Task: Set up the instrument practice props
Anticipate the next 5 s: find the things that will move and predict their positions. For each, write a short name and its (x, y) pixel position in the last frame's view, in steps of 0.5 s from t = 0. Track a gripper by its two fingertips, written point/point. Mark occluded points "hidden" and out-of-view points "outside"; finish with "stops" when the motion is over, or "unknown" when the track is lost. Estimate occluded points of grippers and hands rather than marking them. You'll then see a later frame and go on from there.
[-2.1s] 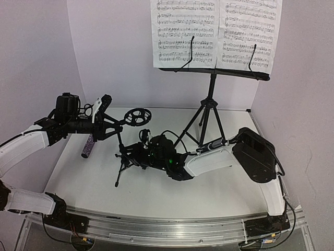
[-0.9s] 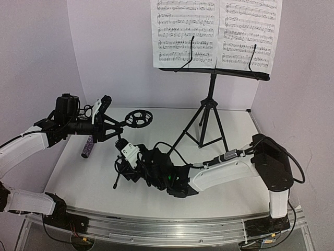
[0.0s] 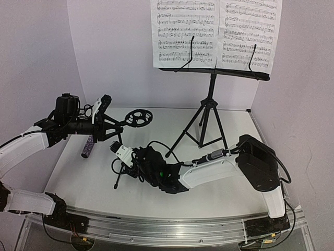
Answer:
black tripod microphone stand: (129, 145) (130, 144) (126, 141) (128, 142) (129, 144) (130, 144) (130, 144) (131, 145) (130, 141) (128, 135) (126, 133)
robot's left gripper: (120, 124)/(122, 129) (121, 124)/(122, 129) (118, 121)/(121, 126) (120, 122)/(122, 128) (121, 123)/(123, 129) (121, 123)/(123, 128) (121, 123)/(123, 128) (121, 123)/(123, 128) (122, 122)/(124, 128) (119, 114)/(119, 120) (117, 112)/(117, 117)
robot's right gripper: (123, 153)/(126, 150) (126, 152)/(129, 150) (123, 146)/(123, 149) (134, 148)/(134, 161) (115, 154)/(128, 147) (125, 159)/(130, 151) (123, 152)/(126, 148) (126, 151)/(127, 149) (127, 150)/(129, 150) (132, 157)/(147, 157) (133, 147)/(149, 145)

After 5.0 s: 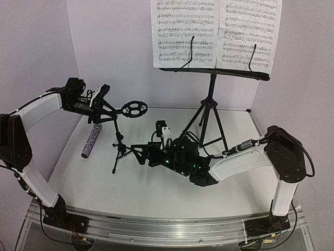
purple glitter microphone: (91, 140) (91, 140) (91, 140) (91, 140) (90, 125) (88, 107) (106, 81) (121, 73) (129, 75) (130, 72) (131, 75)
robot's left gripper: (117, 112)/(117, 117) (109, 102)/(110, 115) (86, 110)/(96, 111) (89, 128)/(99, 131) (94, 131)/(99, 133) (89, 90)/(95, 90) (110, 56)/(113, 57) (122, 52)/(123, 55) (130, 59)/(132, 63) (132, 56)/(135, 60) (134, 60)/(136, 64)
robot's right gripper: (132, 147)/(148, 144) (134, 148)/(150, 144) (138, 145)/(155, 140) (145, 149)/(161, 143) (148, 149)/(165, 142) (159, 149)/(178, 141) (179, 158)/(199, 150) (177, 154)/(197, 146) stops

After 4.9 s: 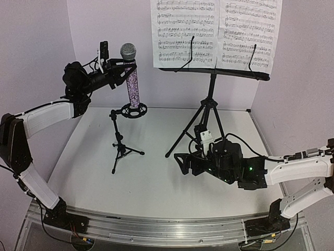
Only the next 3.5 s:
purple glitter microphone: (131, 75) (132, 77) (132, 88) (132, 98) (132, 105) stops
robot's left gripper: (134, 59)/(136, 63) (135, 61)/(137, 65) (135, 68)/(136, 71) (135, 85)/(136, 89) (135, 92)/(136, 97) (130, 88)/(134, 100) (84, 75)/(98, 78) (75, 139)/(90, 138)
robot's right gripper: (176, 155)/(196, 148) (176, 157)/(196, 149) (177, 157)/(196, 149) (178, 156)/(198, 149) (179, 157)/(198, 149) (181, 157)/(201, 149) (235, 134)/(254, 137) (261, 148)/(274, 157)

